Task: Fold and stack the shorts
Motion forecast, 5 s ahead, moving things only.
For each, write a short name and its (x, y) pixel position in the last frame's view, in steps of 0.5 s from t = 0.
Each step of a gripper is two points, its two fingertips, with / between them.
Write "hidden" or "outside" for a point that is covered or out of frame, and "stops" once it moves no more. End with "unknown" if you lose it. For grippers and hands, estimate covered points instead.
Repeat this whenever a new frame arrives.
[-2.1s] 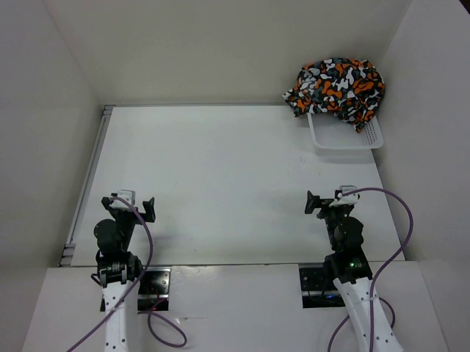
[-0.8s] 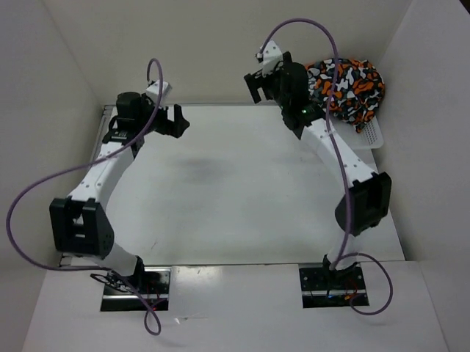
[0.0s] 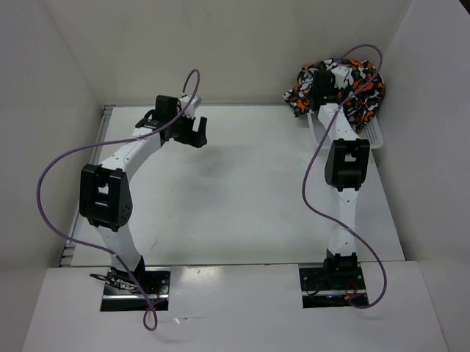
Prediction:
orange camouflage shorts: (339, 90) (339, 93) (328, 96) (294, 63) (226, 138) (219, 158) (219, 158) (219, 159) (219, 159) (213, 156) (206, 160)
robot's left gripper: (188, 135)/(207, 142) (188, 139)/(207, 145) (186, 129)/(205, 137) (159, 123)/(183, 132) (128, 141)/(154, 146) (141, 156)/(164, 159) (145, 164)/(167, 167) (135, 163)/(159, 164) (134, 164)/(158, 166) (131, 163)/(155, 164) (122, 158)/(147, 158)
robot's right gripper: (320, 96)/(339, 104) (328, 104)/(328, 104) (317, 69)/(317, 69) outside (186, 109)/(206, 98) (229, 144)/(250, 128) (243, 217)/(258, 201) (220, 203)/(238, 194) (231, 208)/(250, 200) (223, 177)/(223, 177) (242, 84)/(265, 77)

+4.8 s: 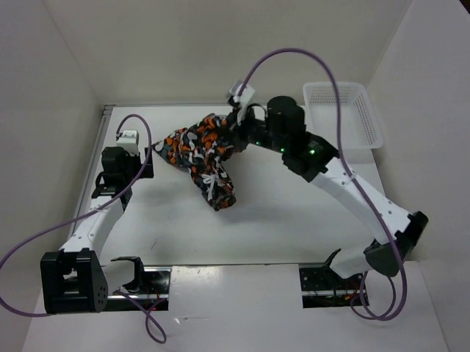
orange camouflage shorts: (203, 153) (208, 169) (210, 175) (211, 181) (213, 188) (217, 195) (222, 199) (227, 195) (205, 102) (217, 159) (220, 187)
robot's left gripper: (125, 162)/(150, 163) (126, 155)/(150, 155) (135, 170)/(158, 171) (132, 175)/(154, 175) (134, 170)/(157, 171) (147, 183)/(168, 186) (156, 201)/(176, 205) (174, 207)/(174, 207) (117, 101)/(117, 101) (149, 188)/(149, 188) (142, 200)/(160, 204)
robot's right gripper: (215, 130)/(215, 130) (246, 118)/(267, 114) (215, 159)/(232, 149) (209, 179)/(219, 169) (221, 197)/(227, 190) (230, 193)/(230, 193) (236, 184)/(236, 184) (240, 173)/(240, 173) (254, 52)/(254, 52) (265, 189)/(271, 184) (276, 200)/(285, 188)

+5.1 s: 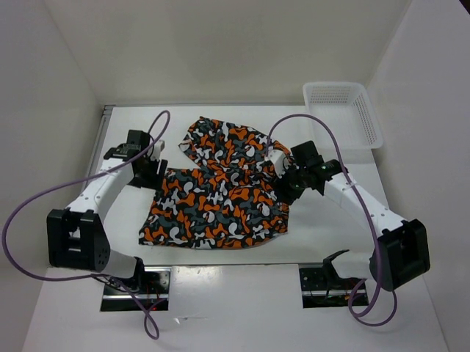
orange camouflage shorts: (220, 188) (220, 188) (219, 188) (219, 189) (218, 195) stops
robot's left gripper: (142, 187)/(161, 190) (162, 168)/(178, 171) (172, 170)/(177, 171) (166, 174)/(166, 174) (154, 167)/(172, 169) (167, 143)/(181, 144) (172, 145)/(185, 147) (182, 148)/(182, 148) (156, 162)/(158, 162) (150, 163)/(161, 163) (174, 156)/(185, 158)
robot's right gripper: (278, 200)/(285, 190) (269, 219)/(271, 203) (274, 231)/(273, 229) (279, 226)/(279, 226) (272, 239)/(266, 218) (249, 169)/(260, 157) (256, 160)/(268, 155) (260, 162)/(264, 161) (263, 164)/(266, 163) (259, 161)/(264, 159) (265, 160)/(270, 157)

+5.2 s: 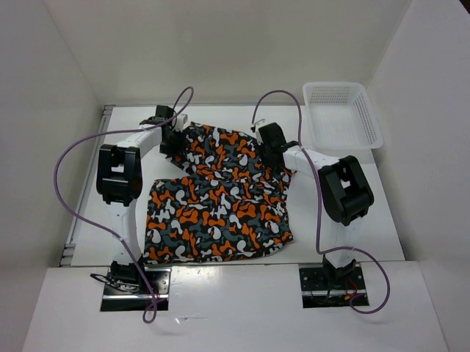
orange camouflage shorts: (218, 199) (217, 199) (211, 199) (208, 200) (209, 199) (209, 199) (213, 196) (217, 187) (215, 175) (216, 185) (219, 198)
robot's left gripper: (174, 155)/(182, 157) (177, 157)/(177, 157) (155, 154)/(155, 154) (146, 191)/(153, 191) (149, 111)/(165, 112) (178, 130)/(193, 132) (188, 135)/(188, 135) (178, 82)/(178, 82) (163, 104)/(163, 104) (157, 161)/(157, 161) (163, 189)/(163, 189)
robot's right gripper: (266, 161)/(271, 158) (268, 166)/(274, 162) (271, 170)/(276, 166) (261, 163)/(271, 154) (260, 149)/(275, 139) (275, 156)/(291, 147) (277, 171)/(286, 164) (284, 130)/(284, 130) (279, 147)/(279, 147) (282, 155)/(282, 155) (278, 175)/(278, 175)

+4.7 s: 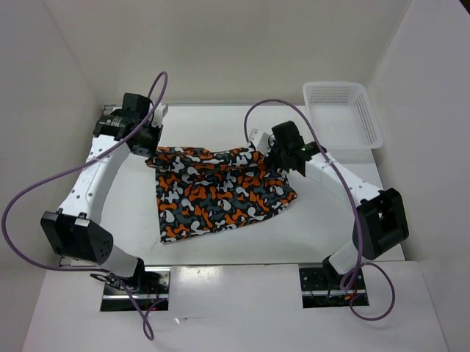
orange camouflage shorts: (217, 189) (221, 203) (224, 215) (225, 216) (225, 216) (216, 195) (211, 182) (210, 179) stops
robot's left gripper: (154, 155)/(154, 155) (162, 218)/(162, 218) (159, 221)/(159, 221) (159, 218)/(173, 225) (173, 198)/(186, 203) (169, 178)/(182, 181) (157, 148)/(173, 150) (154, 163)/(171, 166) (156, 162)/(172, 165) (166, 158)/(179, 161) (169, 152)/(169, 152)
robot's right gripper: (280, 159)/(280, 159) (279, 202)/(279, 202) (287, 198)/(287, 198) (283, 206)/(279, 187) (256, 208)/(256, 208) (241, 187)/(241, 186) (226, 132)/(234, 124) (260, 183)/(275, 164) (271, 200)/(277, 178) (275, 195)/(275, 194) (280, 198)/(280, 198)

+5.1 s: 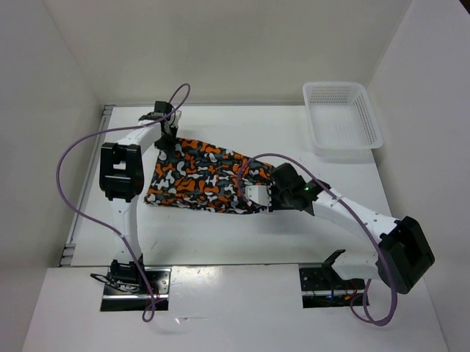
orange camouflage shorts: (209, 178) (209, 178) (209, 178) (207, 178) (207, 177) (219, 174) (248, 170) (248, 166) (240, 171) (231, 174) (221, 175)
robot's left gripper: (168, 152)/(168, 152) (164, 154)/(173, 156) (158, 153)/(171, 154) (152, 174)/(166, 175) (150, 175)/(164, 176) (163, 176)/(167, 176) (195, 182)/(199, 183) (209, 175)/(211, 175) (212, 176)/(213, 177) (211, 175)/(212, 176) (192, 174)/(199, 176)
robot's right gripper: (280, 203)/(280, 196) (260, 193)/(269, 170) (269, 181)/(288, 180) (267, 193)/(280, 194) (270, 192)/(270, 192) (279, 183)/(279, 183) (297, 153)/(297, 153) (285, 141)/(285, 141) (241, 142)/(241, 142) (211, 160)/(211, 160) (206, 158)/(206, 158)

